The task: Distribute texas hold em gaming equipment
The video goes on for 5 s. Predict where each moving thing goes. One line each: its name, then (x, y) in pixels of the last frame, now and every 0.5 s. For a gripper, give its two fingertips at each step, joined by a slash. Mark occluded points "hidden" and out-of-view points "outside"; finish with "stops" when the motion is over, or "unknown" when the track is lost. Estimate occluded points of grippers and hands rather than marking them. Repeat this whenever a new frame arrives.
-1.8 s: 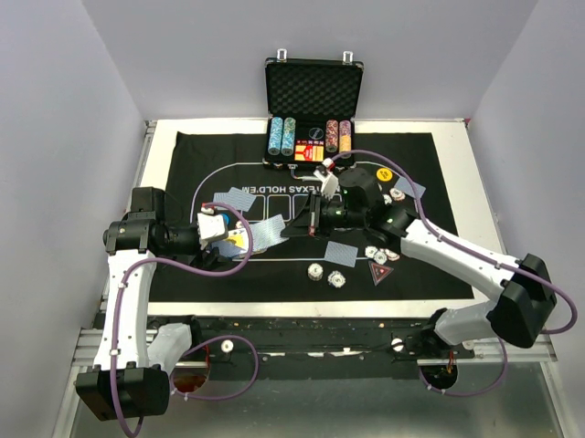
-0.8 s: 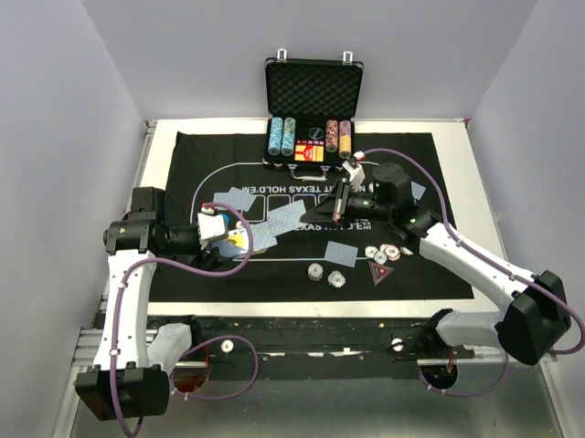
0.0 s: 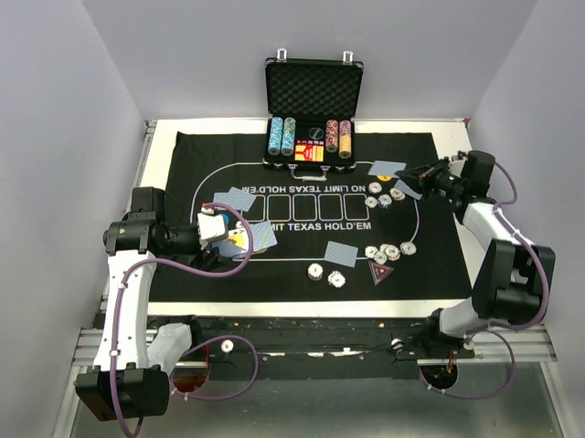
blue-backed playing card: (387, 170) (413, 180) (415, 189) hidden (417, 190) stops
blue-backed playing card: (259, 236) (259, 236) (259, 236) (259, 236) (259, 237) (257, 239) (264, 240) (265, 238) (268, 236) (286, 231) (302, 250)
blue-backed playing card with black pips: hidden hidden hidden hidden hidden hidden hidden hidden hidden (280, 232) (302, 256)
robot's right gripper: (396, 174)/(396, 174) (419, 180)/(419, 180) (420, 185)/(424, 198) (394, 174)/(407, 194) (283, 212)/(303, 218) (256, 234)/(273, 236) (267, 236)/(273, 238) (274, 235)/(280, 237) (283, 234)/(283, 234) (303, 229)/(303, 229) (325, 229)/(325, 229)

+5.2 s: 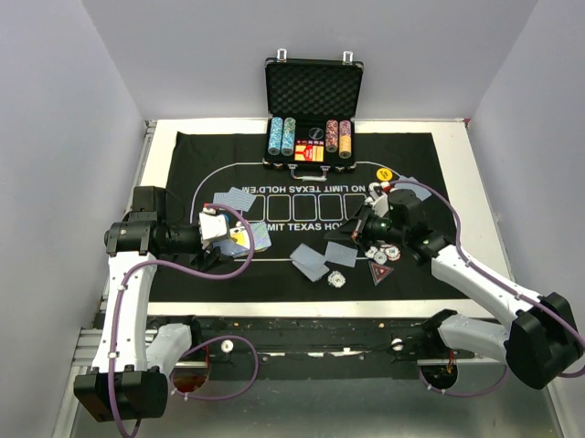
blue-backed playing card: (308, 257) (307, 256) (306, 255) (306, 255) (304, 254) (302, 254) (301, 254) (301, 252) (304, 251) (317, 251) (338, 251)
robot's right gripper: (327, 236)/(327, 236) (327, 236)/(332, 241) (324, 254)/(339, 265) (316, 256)/(330, 267) (310, 256)/(318, 263) (309, 257)/(316, 262) (310, 254)/(316, 259) (313, 254)/(315, 255) (314, 251)/(315, 252) (327, 250)/(328, 251) (350, 252)/(351, 253)

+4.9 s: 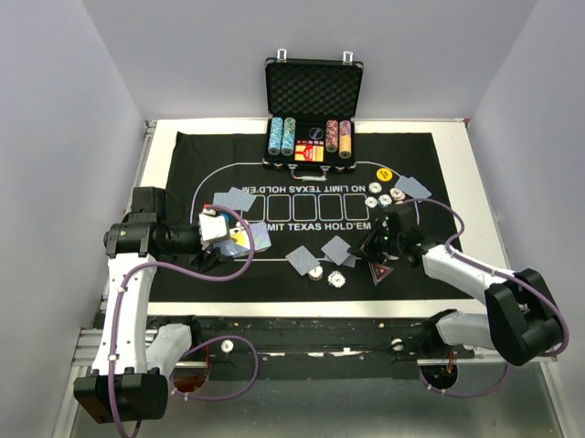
robot's right gripper: (349, 250)/(350, 251) (353, 252)/(365, 262) (321, 261)/(339, 258) (305, 294)/(320, 275) (305, 290)/(316, 272) (300, 283)/(310, 268) (299, 285)/(310, 269) (302, 284)/(314, 267) (303, 287)/(313, 270) (303, 280)/(312, 266) (305, 275)/(311, 266)

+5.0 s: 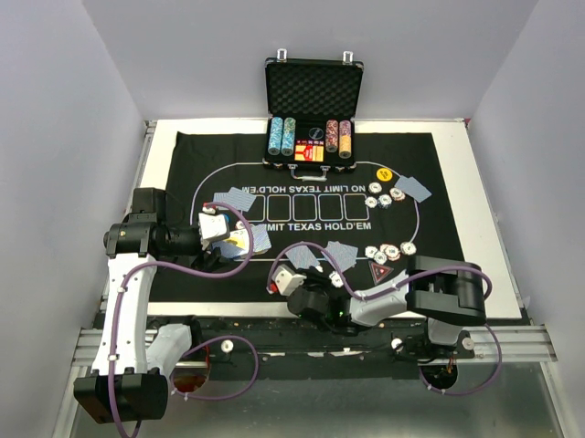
blue-backed playing card with black pips: (303, 259) (306, 258) (306, 258) (306, 258) (306, 258) (306, 258) (306, 258) (306, 258) (306, 259) (306, 257) (306, 246)
robot's right gripper: (305, 275)/(311, 266) (304, 266)/(309, 261) (299, 266)/(313, 252) (298, 279)/(310, 261) (301, 280)/(308, 263) (298, 274)/(306, 257) (299, 278)/(306, 261) (300, 274)/(305, 261) (303, 268)/(304, 264) (302, 261)/(302, 261) (306, 249)/(306, 249)

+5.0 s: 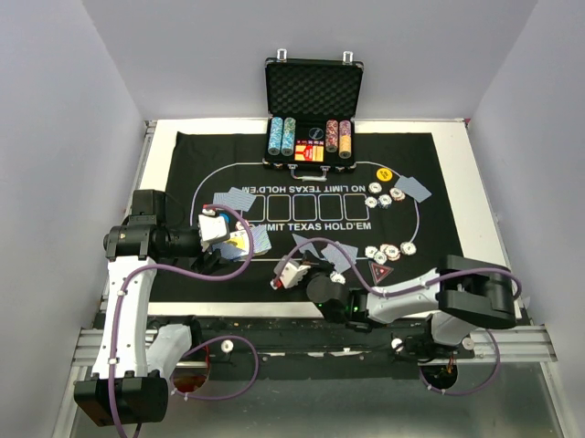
blue-backed playing card with black pips: (306, 248) (303, 211) (291, 204) (278, 213) (284, 209) (282, 214) stops
robot's right gripper: (305, 251)/(305, 251) (310, 217)/(310, 217) (298, 204)/(298, 204) (286, 211)/(286, 211) (291, 208)/(292, 209) (288, 211)/(295, 218) (291, 188)/(307, 196) (276, 210)/(294, 214) (262, 238)/(279, 241) (258, 240)/(270, 244) (262, 241)/(270, 243)

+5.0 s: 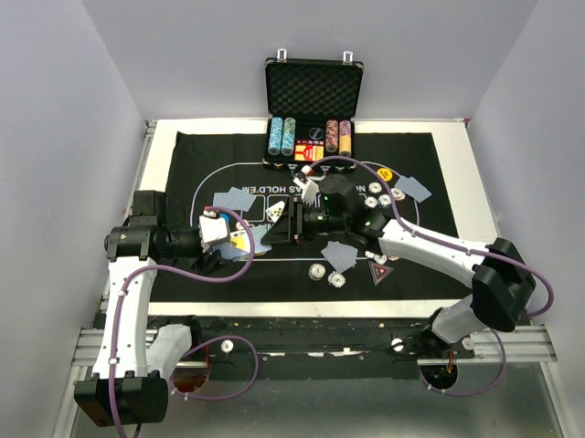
blue-backed playing card: (255, 240) (255, 240) (256, 240) (261, 239) (266, 238) (268, 237) (270, 235) (271, 235) (271, 235) (272, 234) (275, 235)
robot's right gripper: (262, 241)/(270, 243) (264, 237)/(278, 241) (258, 236)/(268, 240) (269, 235)/(273, 237) (274, 234)/(277, 235) (283, 233)/(284, 234) (288, 226)/(289, 226) (282, 227)/(290, 232) (272, 235)/(279, 241) (274, 235)/(276, 236) (279, 239)/(281, 240)

